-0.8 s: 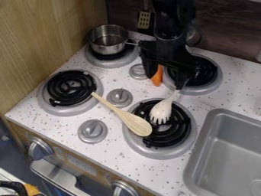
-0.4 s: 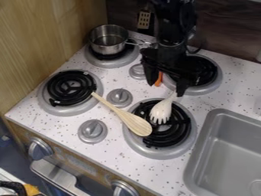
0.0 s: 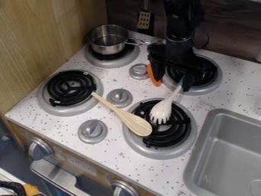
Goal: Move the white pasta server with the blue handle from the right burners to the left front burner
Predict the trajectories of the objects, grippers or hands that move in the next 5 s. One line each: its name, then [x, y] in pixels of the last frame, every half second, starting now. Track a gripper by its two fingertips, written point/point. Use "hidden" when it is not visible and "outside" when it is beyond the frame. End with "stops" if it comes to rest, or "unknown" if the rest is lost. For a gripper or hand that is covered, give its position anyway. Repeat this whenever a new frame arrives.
white pasta server with blue handle: [168, 101] [168, 101] [168, 101] [167, 100] [167, 100] [169, 95] [157, 87] [129, 80] [101, 73] [89, 84] [79, 88]
black robot gripper: [157, 81]/[185, 91] [159, 85]/[185, 96] [160, 88]/[185, 99] [163, 93]/[180, 100] [168, 97]/[178, 101] [169, 93]/[178, 97] [157, 86]/[167, 90] [130, 79]/[139, 84] [103, 73]/[112, 77] [87, 86]/[96, 89] [77, 89]/[87, 91]

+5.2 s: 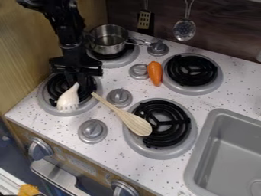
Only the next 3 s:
white pasta server with blue handle: [75, 88] [69, 91] [65, 113] [62, 114] stops
black robot gripper: [73, 88]/[84, 91] [66, 86]/[80, 89] [56, 88]/[85, 92] [65, 86]/[92, 91] [70, 83]/[95, 88] [72, 80]/[98, 85] [74, 77]/[102, 82]

